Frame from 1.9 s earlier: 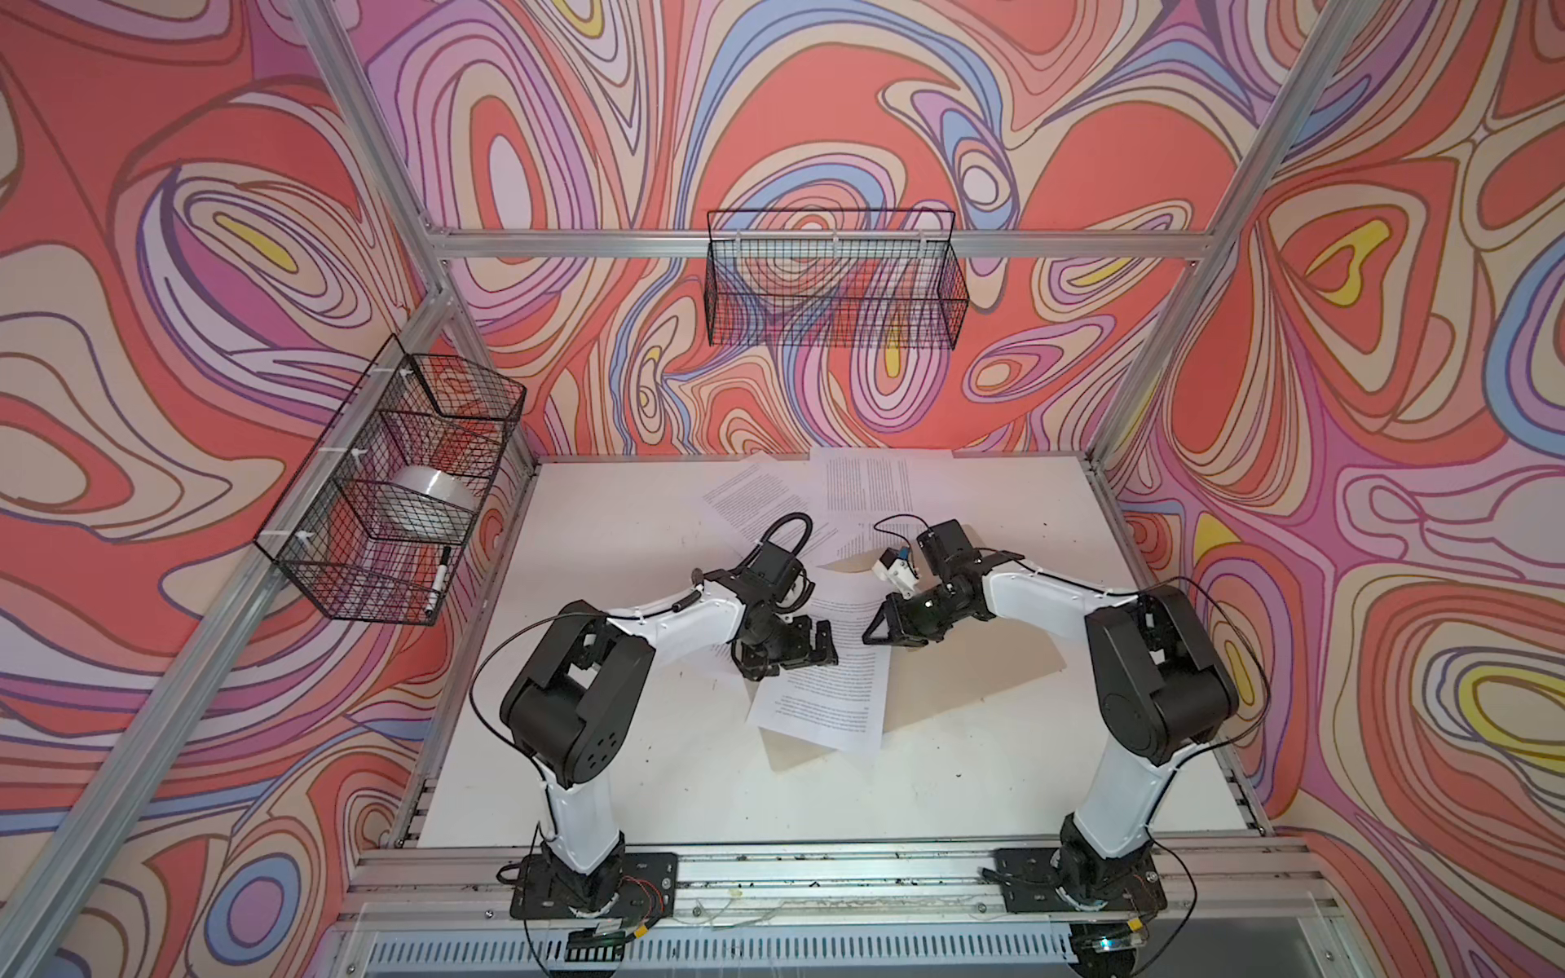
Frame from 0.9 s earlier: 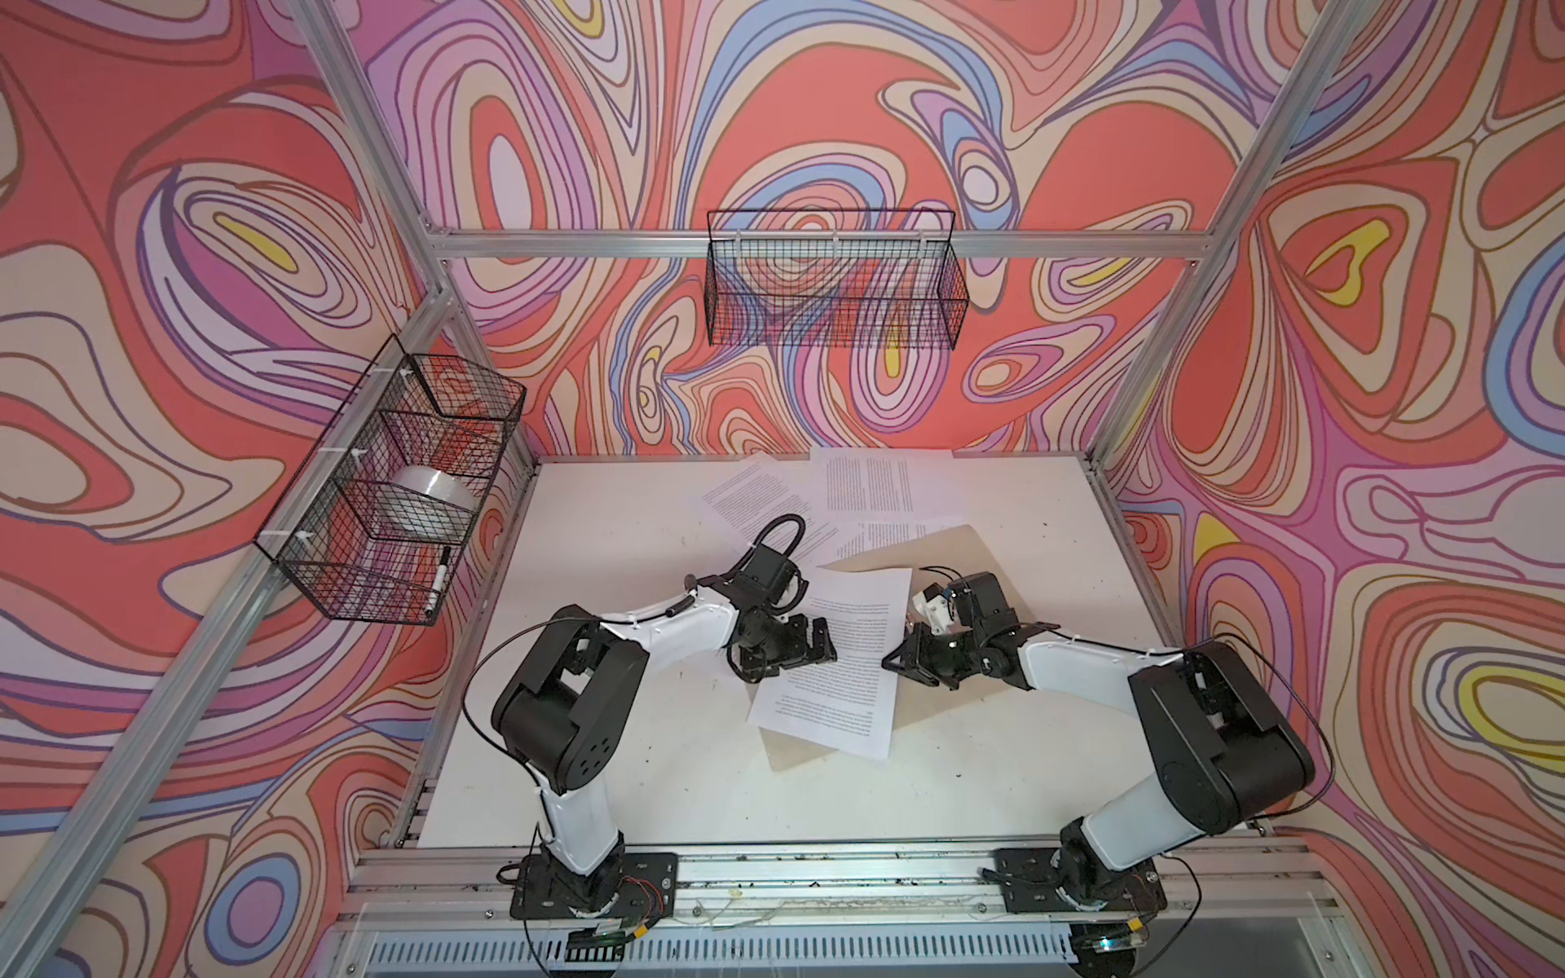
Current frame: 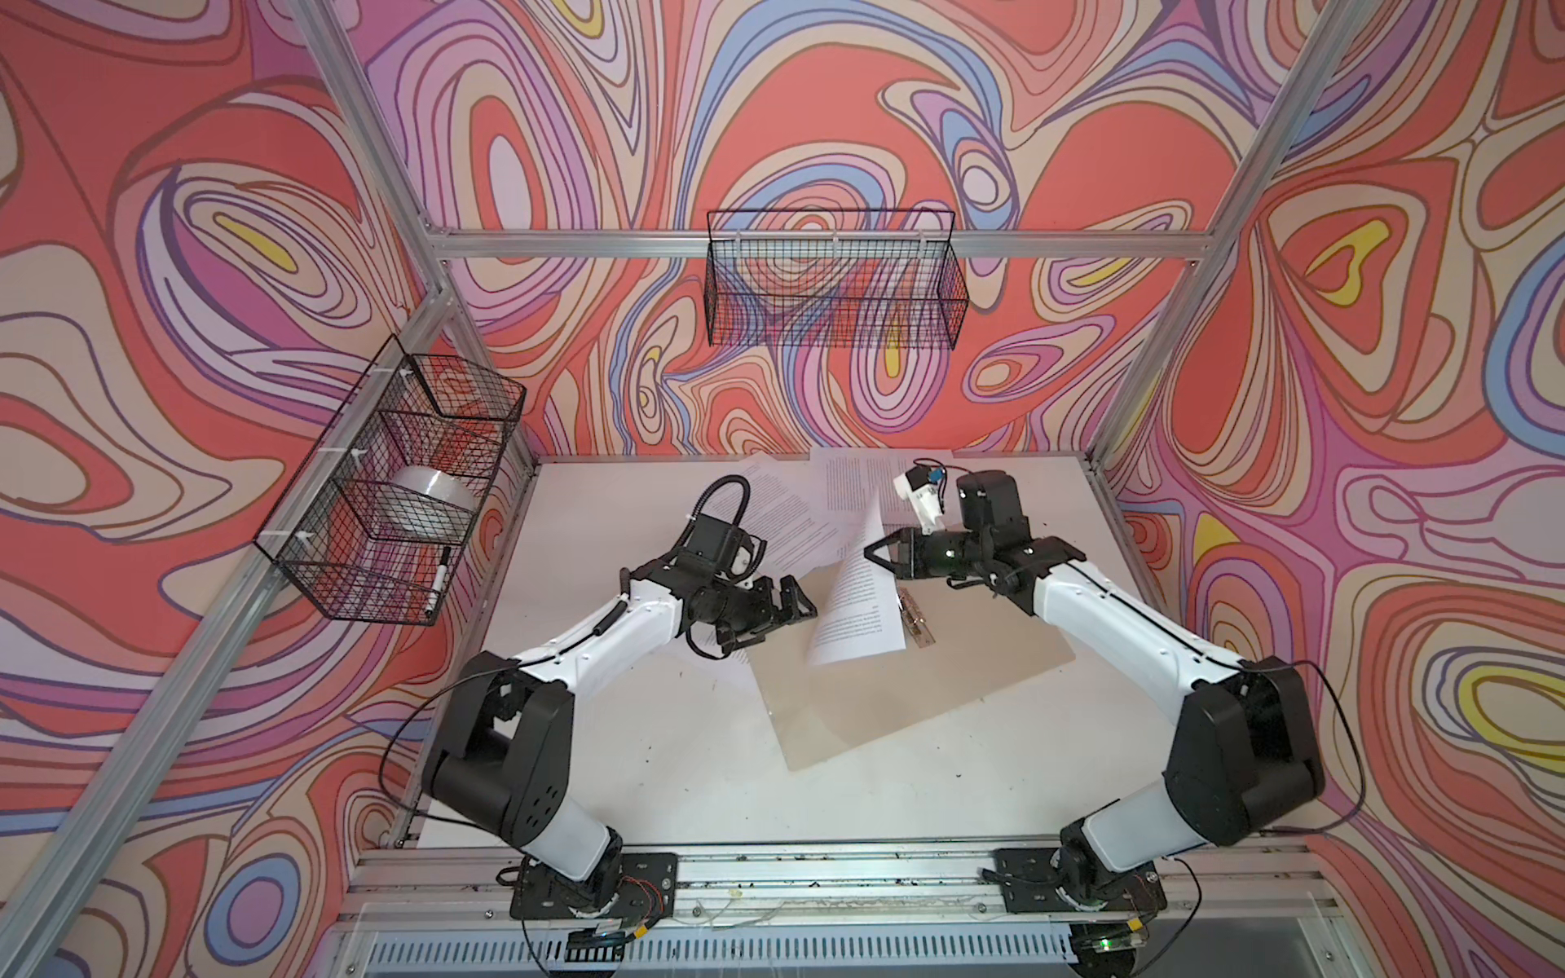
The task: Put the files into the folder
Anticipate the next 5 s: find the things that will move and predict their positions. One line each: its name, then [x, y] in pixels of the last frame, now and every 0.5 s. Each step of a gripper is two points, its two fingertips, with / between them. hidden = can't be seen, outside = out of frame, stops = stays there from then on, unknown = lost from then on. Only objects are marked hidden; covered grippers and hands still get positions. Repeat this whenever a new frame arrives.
printed paper sheet: [858, 589] [854, 574] [847, 566] [834, 580] [829, 602] [830, 616] [831, 615] [821, 597] [815, 601] [822, 614] [835, 628]
robot's left gripper: [766, 637]/[815, 615] [737, 663]/[784, 636] [735, 670]/[783, 643] [735, 670]/[783, 643] [734, 670]/[782, 644] [753, 686]/[802, 663] [765, 694]/[814, 670] stops
robot's right gripper: [866, 554]/[867, 554] [878, 563]/[878, 563] [868, 552]/[868, 552] [858, 570]/[858, 570] [857, 598]/[857, 598] [851, 602]/[851, 602] [853, 599]/[853, 599] [841, 572]/[841, 572] [832, 588]/[832, 588] [836, 608]/[836, 608] [854, 642]/[854, 642]

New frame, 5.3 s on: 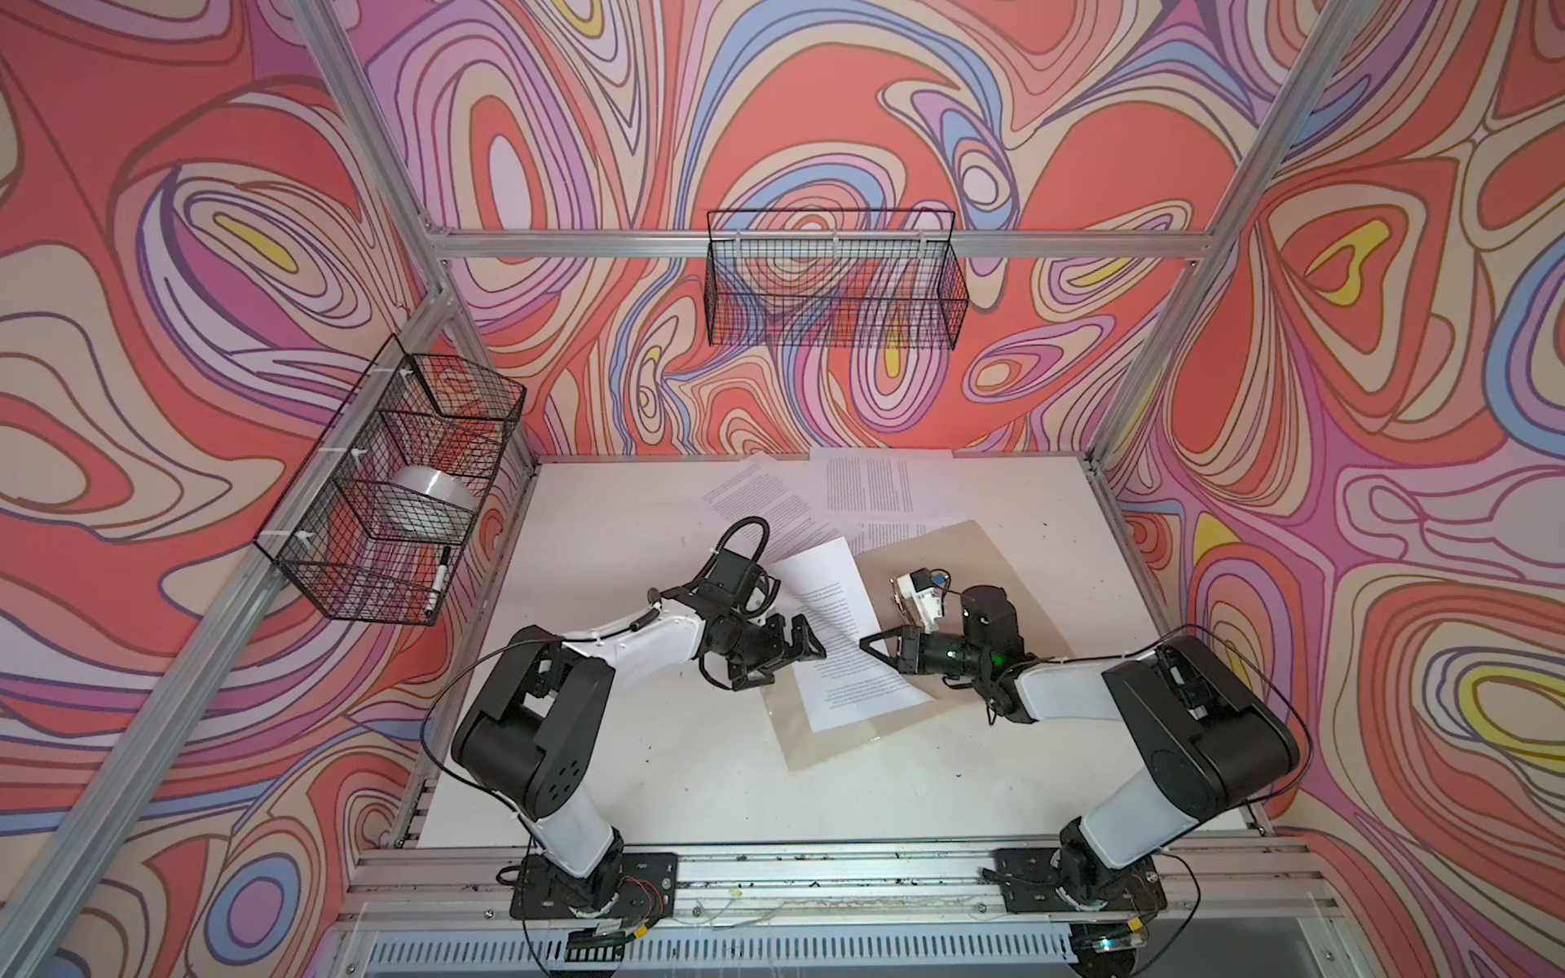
printed paper sheet: [841, 636] [841, 628] [824, 599] [812, 609] [807, 617] [813, 619] [814, 619] [816, 619] [820, 617] stops
robot's left gripper: [775, 678]/[823, 655] [776, 637]/[823, 614] [746, 664]/[792, 637] [740, 670]/[787, 643] [740, 669]/[787, 641] [741, 679]/[787, 650] [763, 704]/[808, 676] [770, 697]/[814, 668] stops
robot's right gripper: [860, 643]/[860, 643] [853, 656]/[853, 656] [843, 586]/[843, 586] [819, 611]/[819, 611] [819, 607]/[821, 607] [835, 628]/[838, 627] [839, 623]/[839, 623] [842, 627]/[843, 627] [845, 622]/[845, 621] [859, 615]/[859, 615] [865, 614]/[865, 614]

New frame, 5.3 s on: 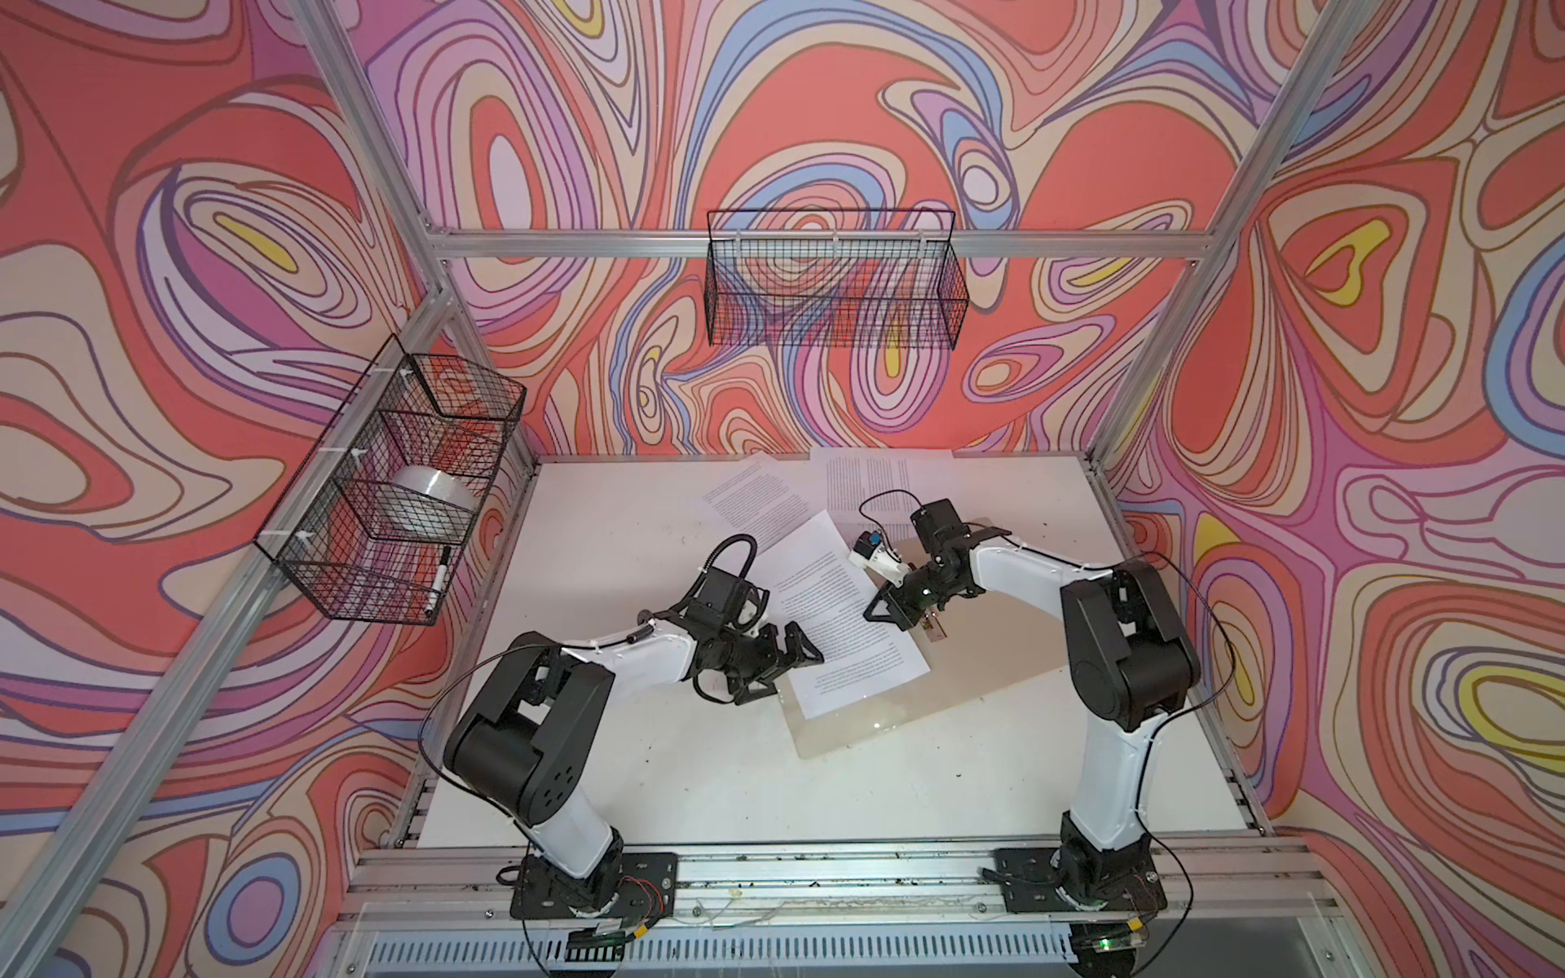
printed paper sheet: [834, 616] [837, 625] [848, 634] [848, 641] stops
robot's left gripper: [777, 690]/[821, 661] [781, 687]/[824, 658] [783, 685]/[826, 657] [784, 684]/[827, 656] [786, 683]/[828, 654] [785, 682]/[828, 654] [785, 682]/[827, 653] [785, 682]/[827, 653] [778, 675]/[820, 645] [739, 649]/[782, 618] [699, 663]/[735, 619]
robot's right gripper: [867, 617]/[867, 617] [863, 628]/[863, 628] [879, 638]/[879, 638] [870, 642]/[870, 642] [863, 647]/[863, 647] [871, 646]/[871, 646] [878, 655]/[878, 655] [876, 655]/[876, 655] [851, 650]/[883, 631] [913, 525]/[965, 525] [942, 560]/[991, 575]

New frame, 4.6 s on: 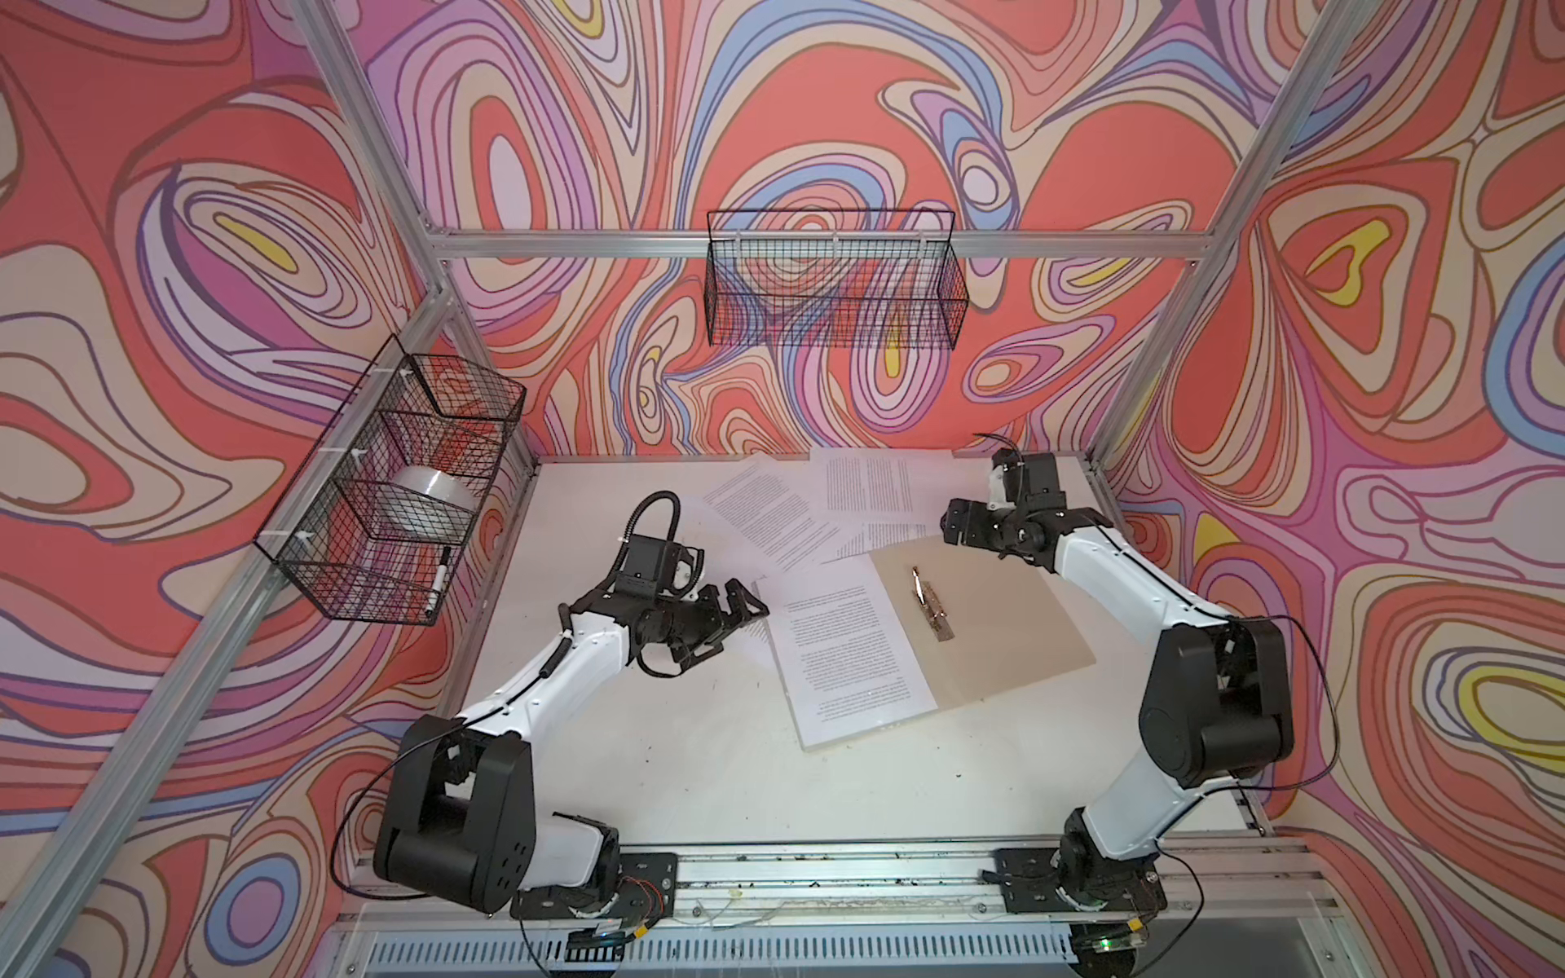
brown folder with metal clip: [915, 628] [915, 628] [915, 628] [915, 628] [915, 628] [915, 628] [915, 628] [909, 631] [882, 642] [855, 653] [844, 658]
printed paper sheet: [846, 648] [846, 648] [846, 648] [846, 648] [846, 648] [846, 648] [846, 648] [839, 648] [803, 651] [768, 654] [753, 655]
printed paper sheet: [768, 611] [768, 611] [768, 611] [768, 611] [768, 611] [746, 602] [718, 592] [682, 582] [716, 584] [749, 586] [810, 609]
robot's left gripper: [723, 645]/[766, 612] [700, 665]/[735, 620] [708, 640]/[735, 595] [734, 609]/[753, 568] [742, 606]/[749, 594] [729, 590]/[730, 588] [667, 552]/[669, 551] [658, 527]/[660, 526] [665, 500]/[667, 499] [732, 484]/[734, 484] [921, 541]/[923, 542]
robot's right gripper: [940, 522]/[992, 530] [941, 563]/[990, 580] [931, 558]/[974, 572] [819, 604]/[853, 602] [816, 603]/[847, 602] [869, 550]/[914, 554] [925, 586]/[972, 595] [911, 612]/[940, 617] [888, 639]/[903, 643] [843, 615]/[885, 629] [955, 555]/[997, 586]

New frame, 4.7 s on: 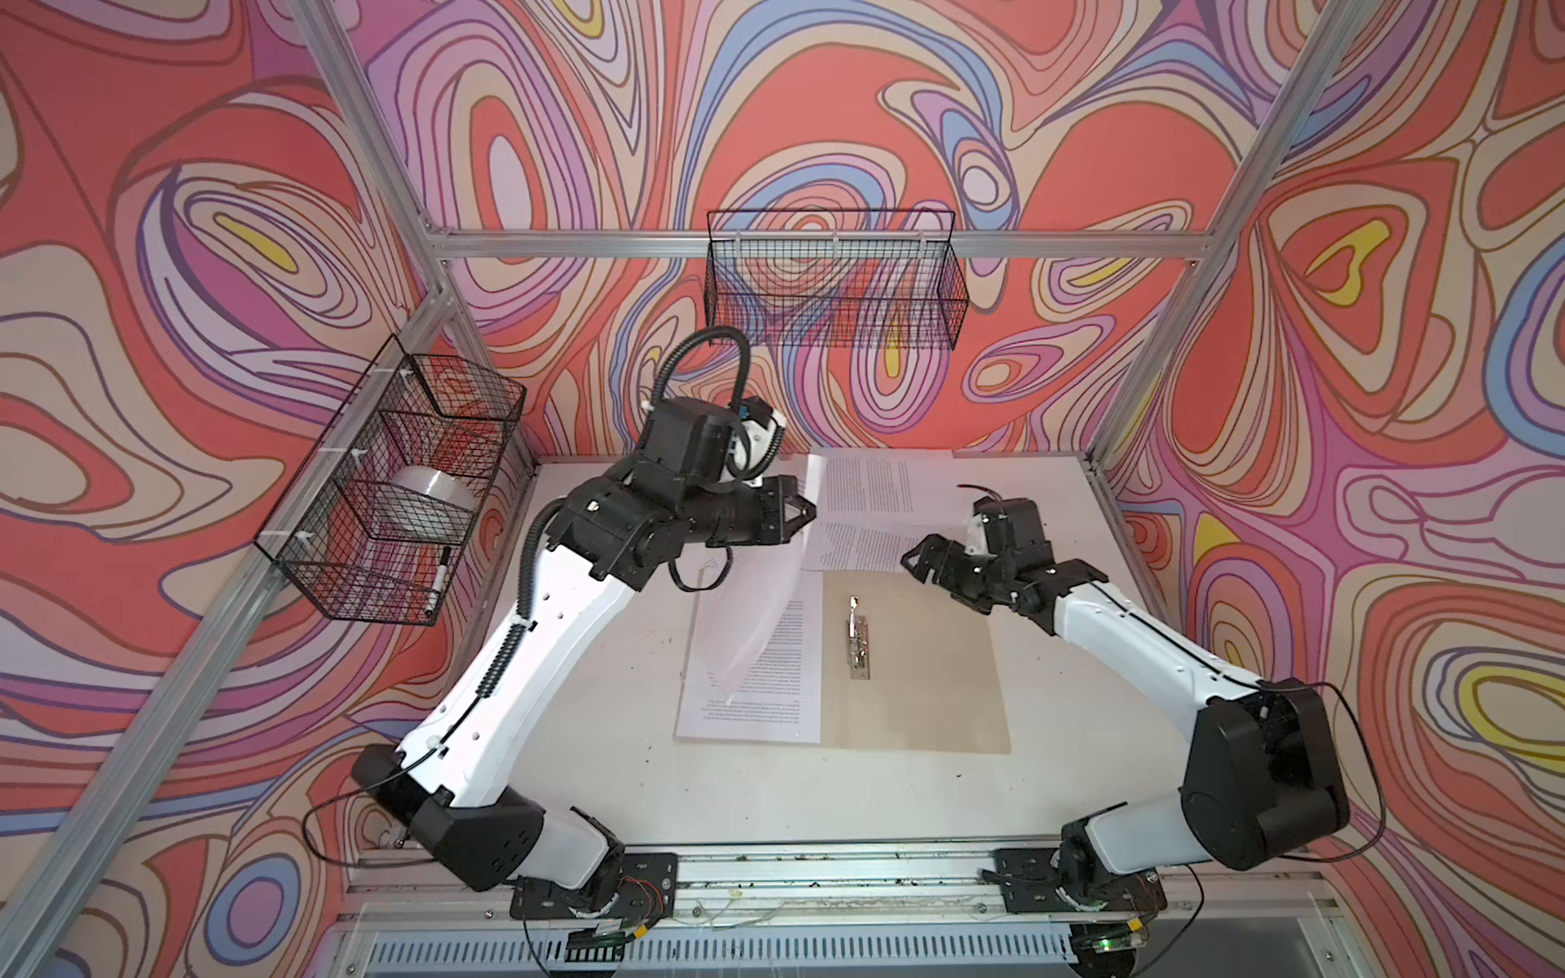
printed paper sheet: [763, 587] [842, 623] [848, 651] [817, 655] [812, 654] [821, 655] [828, 653] [890, 588] [928, 636] [922, 641] [921, 620]
robot's left gripper: [812, 512]/[814, 512] [874, 542]/[876, 542] [807, 593]/[808, 593] [759, 584]/[761, 584] [771, 592]/[773, 592] [787, 589]/[789, 588] [793, 586]/[794, 585] [744, 568]/[782, 555] [712, 572]/[766, 557] [711, 595]/[764, 584] [710, 600]/[762, 587]
robot's right gripper: [901, 560]/[944, 583] [973, 551]/[1014, 582] [937, 584]/[976, 607] [881, 627]/[917, 643] [857, 649]/[880, 659] [862, 661]/[878, 669] [863, 666]/[865, 667] [925, 612]/[925, 612] [982, 648]/[983, 648] [954, 661]/[954, 661] [952, 609]/[953, 609]

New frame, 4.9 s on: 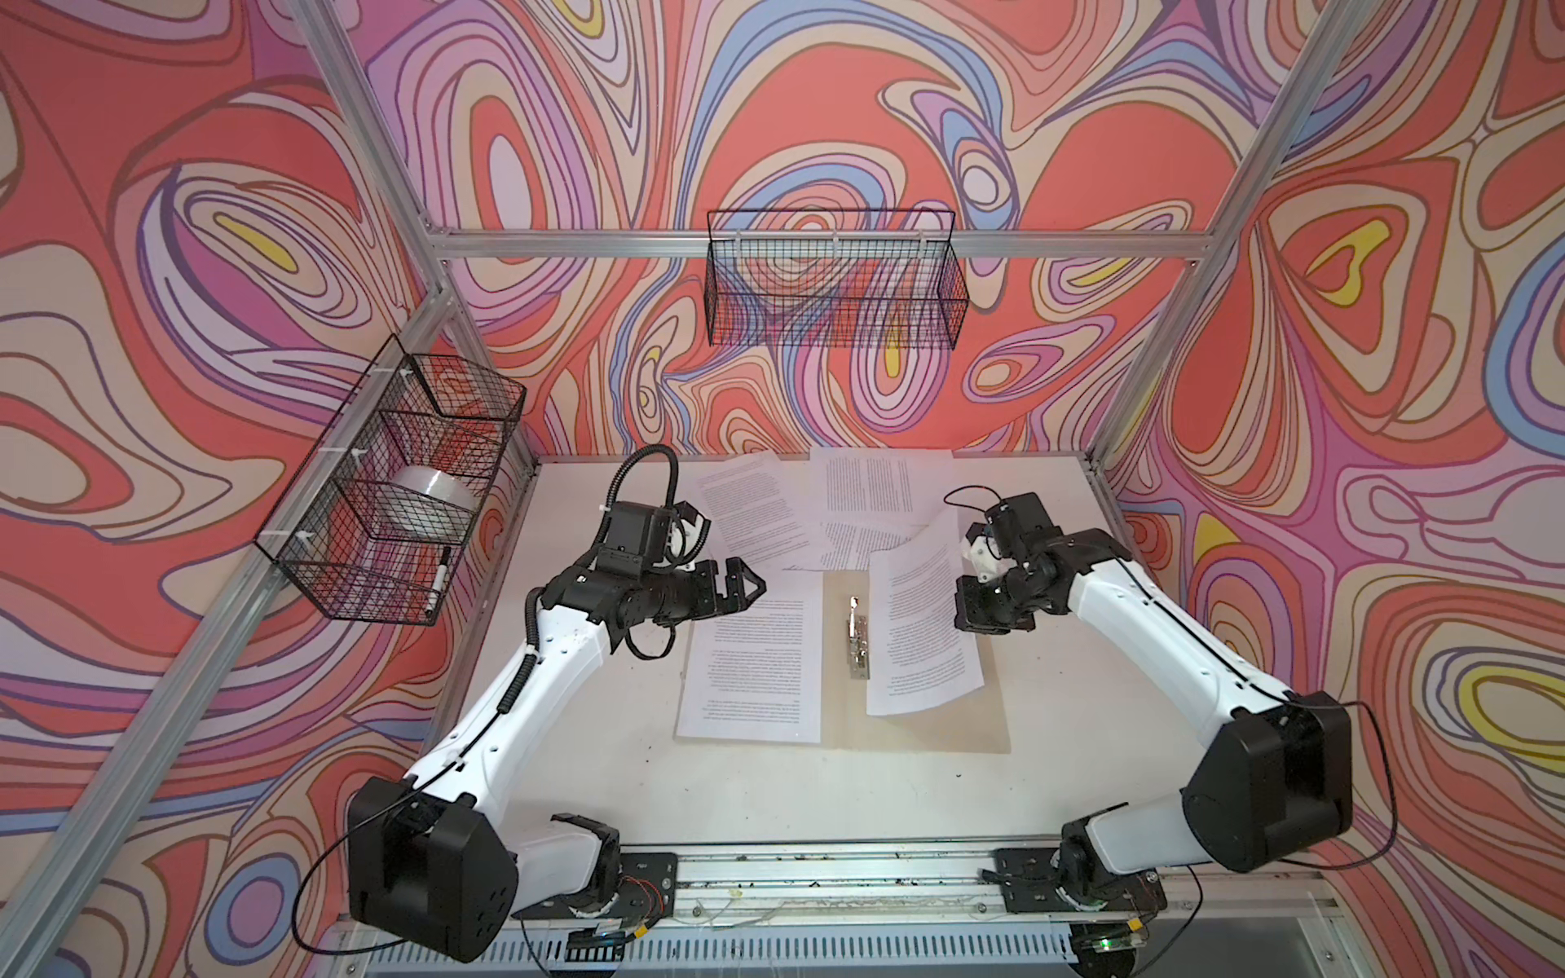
printed paper sheet: [922, 621] [915, 614] [919, 621] [930, 638] [924, 650] stops
robot's left gripper: [710, 599]/[762, 587] [710, 600]/[761, 586] [709, 601]/[760, 587] [710, 602]/[759, 587] [710, 603]/[759, 587] [710, 604]/[759, 587] [710, 604]/[759, 587] [709, 604]/[757, 587] [733, 617]/[784, 604] [826, 610]/[875, 617] [841, 637]/[871, 643]
robot's right gripper: [957, 624]/[957, 624] [932, 603]/[933, 603] [943, 612]/[943, 612] [974, 644]/[974, 644] [970, 653]/[970, 653] [966, 664]/[966, 664] [968, 670]/[969, 670] [963, 670]/[980, 674] [956, 623]/[1013, 633] [954, 592]/[1006, 609] [955, 597]/[1003, 618]

